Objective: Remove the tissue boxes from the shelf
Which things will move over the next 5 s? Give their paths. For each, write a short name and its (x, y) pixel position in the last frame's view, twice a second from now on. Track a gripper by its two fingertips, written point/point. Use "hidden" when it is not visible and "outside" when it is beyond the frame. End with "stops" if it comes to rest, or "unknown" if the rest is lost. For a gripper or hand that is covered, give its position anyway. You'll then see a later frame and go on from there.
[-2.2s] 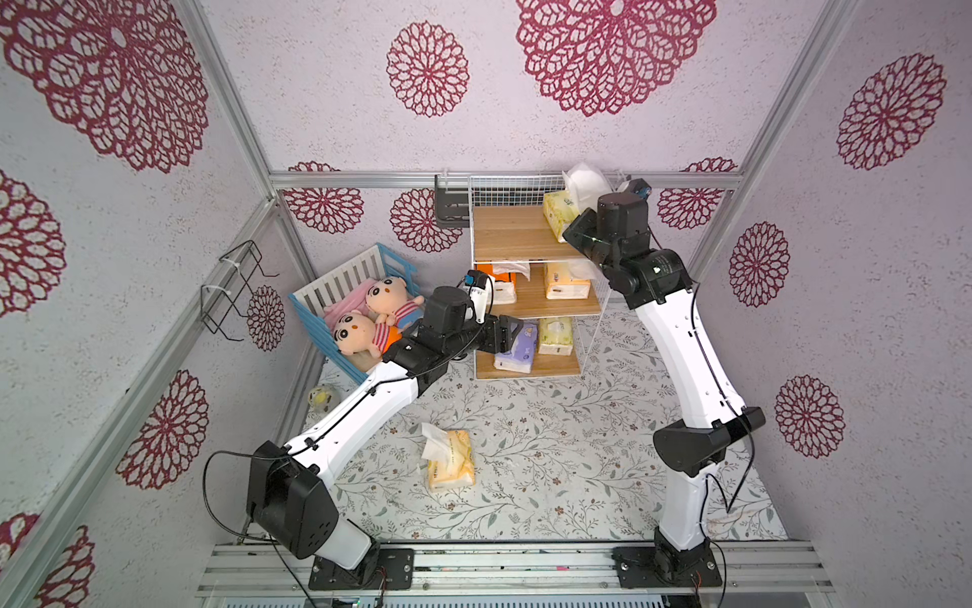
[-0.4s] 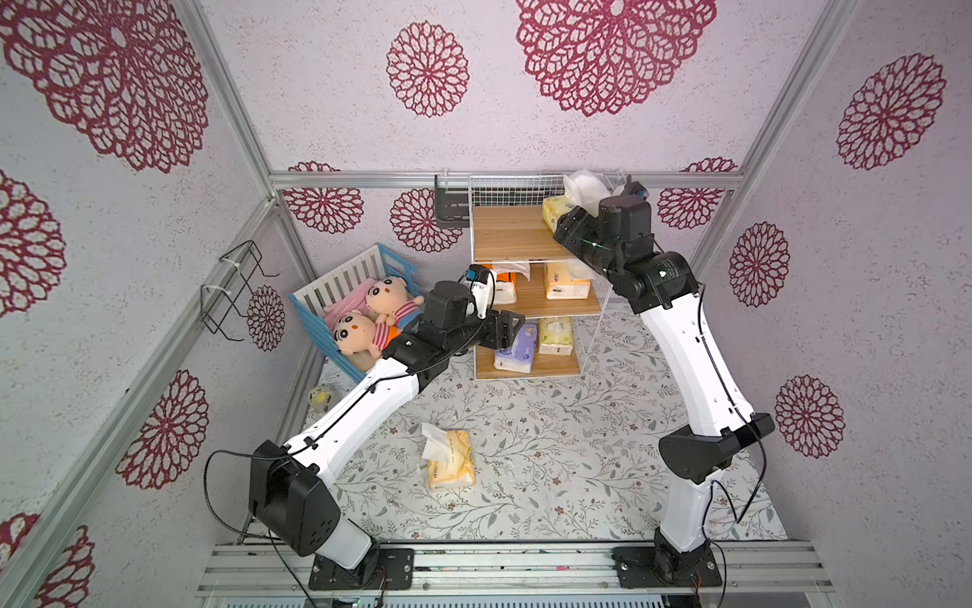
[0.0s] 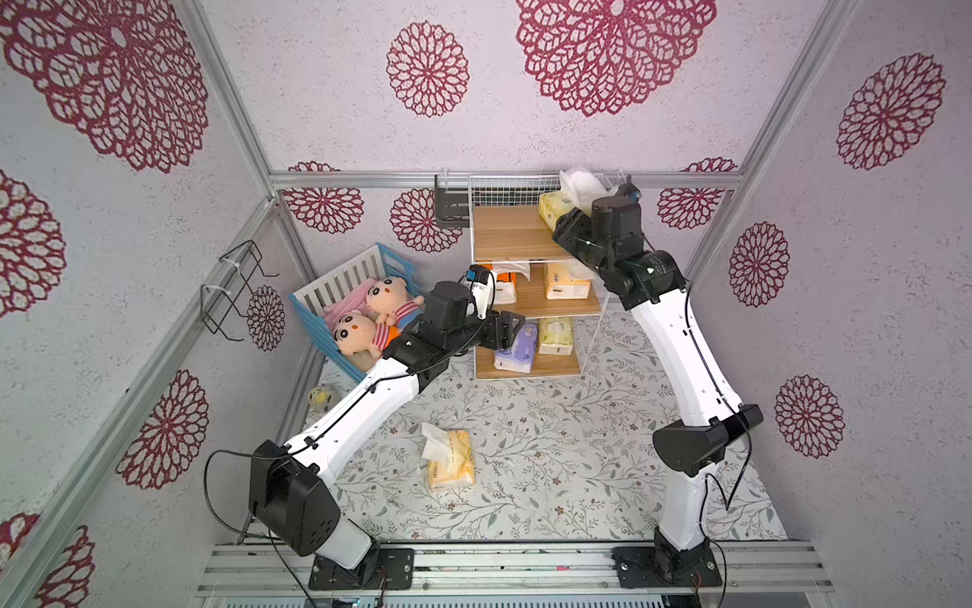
yellow tissue pack: (569, 213) (558, 209) (573, 238) (582, 313) (559, 392) (530, 454) (530, 458) (530, 458) (516, 464) (498, 459) (484, 458)
robot's left gripper: (499, 315)/(525, 320) (499, 317)/(525, 322) (485, 315)/(512, 316) (437, 303)/(470, 299) (414, 342)/(445, 333) (424, 360)/(456, 351) (407, 376)/(439, 364) (403, 395)/(438, 382) (382, 398)/(424, 382) stops
robot's right gripper: (561, 219)/(583, 237) (573, 226)/(574, 226) (588, 242)/(589, 242) (609, 333)/(610, 334) (571, 429)/(572, 430) (547, 452)/(563, 459) (544, 405)/(563, 409) (559, 435)/(578, 438) (537, 466)/(555, 470) (520, 459)/(537, 464) (497, 431)/(522, 437)

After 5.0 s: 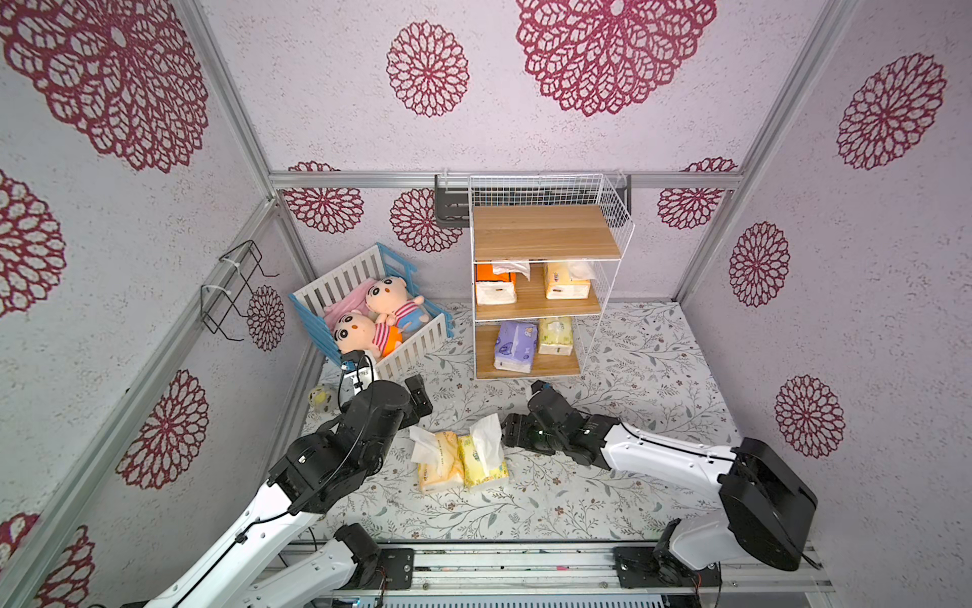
bright orange tissue box: (495, 283) (495, 283) (495, 283) (495, 283) (495, 283) (495, 283) (495, 283) (496, 281) (500, 284) (506, 297) (526, 340)
robot's left gripper: (377, 396)/(421, 379) (391, 360)/(430, 340) (440, 331)/(475, 314) (455, 313)/(487, 299) (459, 308)/(484, 298) (461, 306)/(485, 297) (463, 305)/(487, 296) (463, 306)/(487, 296) (462, 306)/(487, 297) (442, 295)/(470, 284) (426, 302)/(455, 289)
robot's right gripper: (497, 431)/(522, 437) (547, 376)/(573, 384) (541, 345)/(563, 353) (534, 312)/(554, 323) (528, 295)/(544, 307) (517, 280)/(533, 293) (509, 273)/(525, 286) (503, 269)/(517, 282) (509, 278)/(510, 280) (519, 293)/(521, 295) (548, 341)/(550, 342)

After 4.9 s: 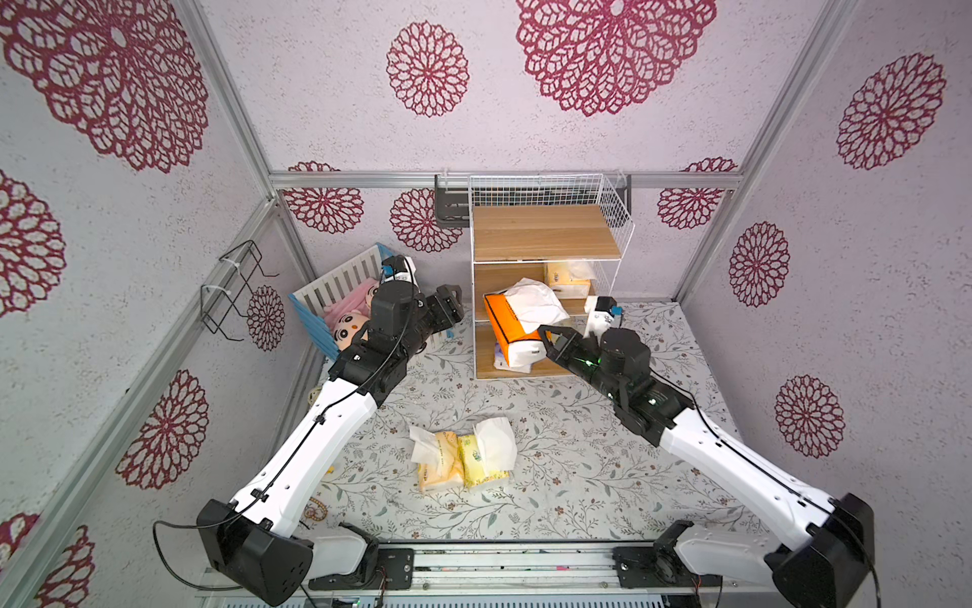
yellow tissue pack: (484, 458) (484, 458) (484, 458) (484, 458) (484, 458) (484, 458) (483, 458) (480, 458) (476, 458) (456, 463) (448, 465)
light orange tissue pack: (439, 461) (439, 461) (439, 461) (439, 461) (439, 461) (439, 461) (438, 461) (437, 461) (433, 462) (411, 466) (403, 468)
bright orange tissue box: (519, 325) (550, 397) (545, 438) (541, 445) (541, 445) (533, 446) (527, 447) (523, 447) (518, 448) (496, 453) (488, 454)
robot's left gripper: (429, 301)/(458, 289) (416, 309)/(445, 295) (423, 332)/(453, 319) (418, 344)/(451, 328) (411, 355)/(444, 338) (404, 366)/(438, 349) (404, 366)/(439, 349) (400, 364)/(438, 346) (405, 370)/(443, 353) (400, 373)/(440, 355) (426, 342)/(465, 327)
robot's right gripper: (540, 328)/(542, 329) (568, 399)/(570, 399) (563, 446)/(566, 448) (567, 417)/(585, 426) (555, 420)/(576, 428) (543, 438)/(562, 446) (523, 437)/(540, 448) (558, 416)/(576, 428) (537, 436)/(552, 444) (506, 448)/(522, 457) (542, 380)/(558, 393)

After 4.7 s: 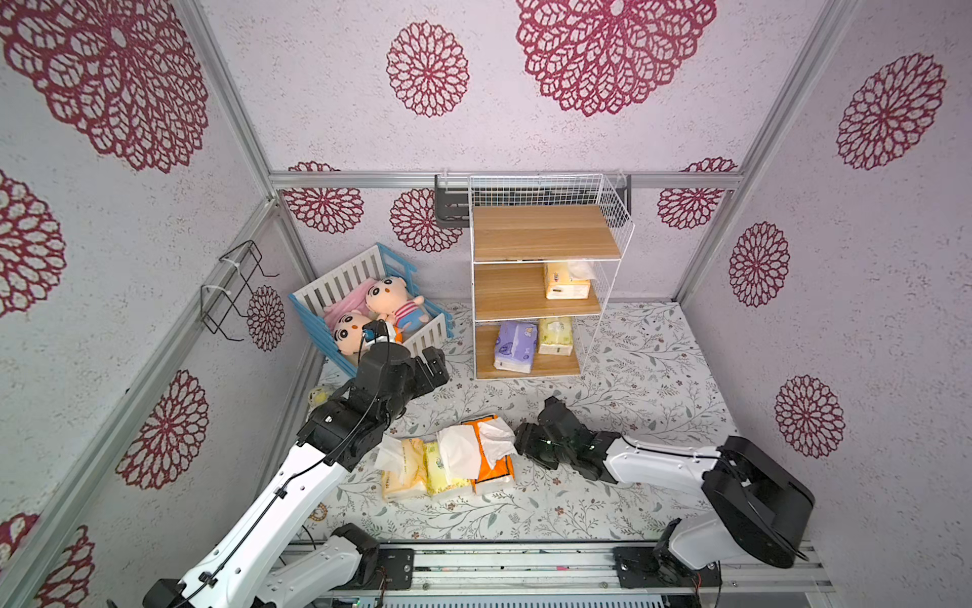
robot's left gripper: (403, 371)/(443, 354) (446, 322)/(484, 309) (462, 295)/(499, 283) (465, 293)/(500, 284) (465, 293)/(498, 286) (469, 296)/(503, 290) (472, 297)/(504, 290) (465, 303)/(498, 297) (461, 301)/(494, 293) (465, 301)/(498, 292) (472, 304)/(504, 297)
robot's right gripper: (506, 439)/(524, 450) (572, 349)/(587, 364) (568, 303)/(583, 319) (566, 282)/(581, 299) (560, 276)/(575, 294) (557, 275)/(572, 293) (559, 280)/(565, 287) (568, 290)/(568, 291) (579, 298)/(588, 307) (566, 280)/(577, 295) (566, 266)/(580, 287)

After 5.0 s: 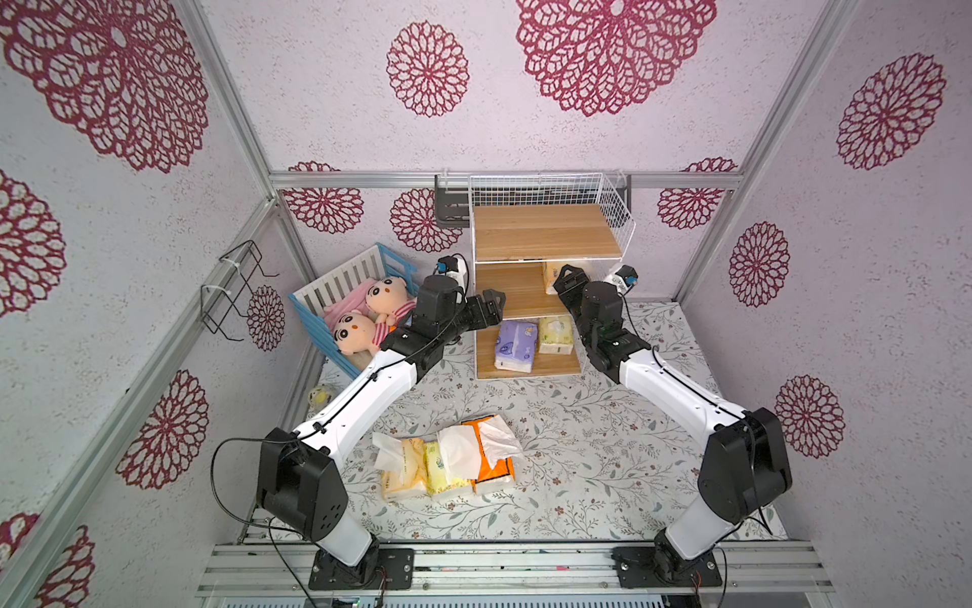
robot's right gripper: (566, 266)/(580, 287) (568, 263)/(581, 284) (572, 283)/(574, 286) (562, 273)/(581, 287) (544, 288)/(574, 297) (540, 284)/(574, 294) (539, 273)/(572, 287) (544, 273)/(574, 288) (555, 271)/(582, 288) (572, 275)/(573, 275) (577, 290)/(578, 291)

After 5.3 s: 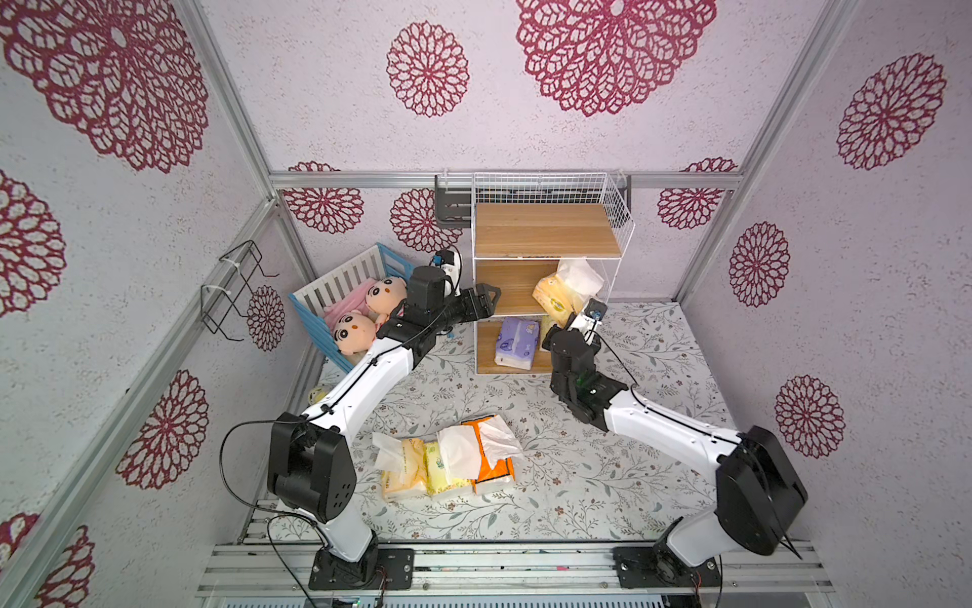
pale orange tissue pack: (560, 296) (553, 366) (545, 407) (536, 425) (535, 435) (535, 435) (532, 441) (525, 450) (523, 450) (519, 451) (513, 451)
robot's left gripper: (472, 297)/(500, 292) (440, 293)/(473, 285) (391, 318)/(428, 306) (392, 328)/(427, 313) (415, 330)/(449, 316) (431, 336)/(466, 323) (437, 339)/(474, 328) (436, 339)/(474, 328) (431, 338)/(472, 325) (432, 347)/(472, 334) (435, 362)/(475, 350)
robot's right gripper: (573, 315)/(574, 316) (568, 385)/(569, 385) (561, 422)/(562, 422) (537, 430)/(558, 434) (575, 384)/(593, 391) (550, 397)/(568, 400) (540, 417)/(557, 418) (542, 446)/(559, 448) (541, 442)/(560, 444) (539, 435)/(556, 439) (521, 434)/(538, 440)

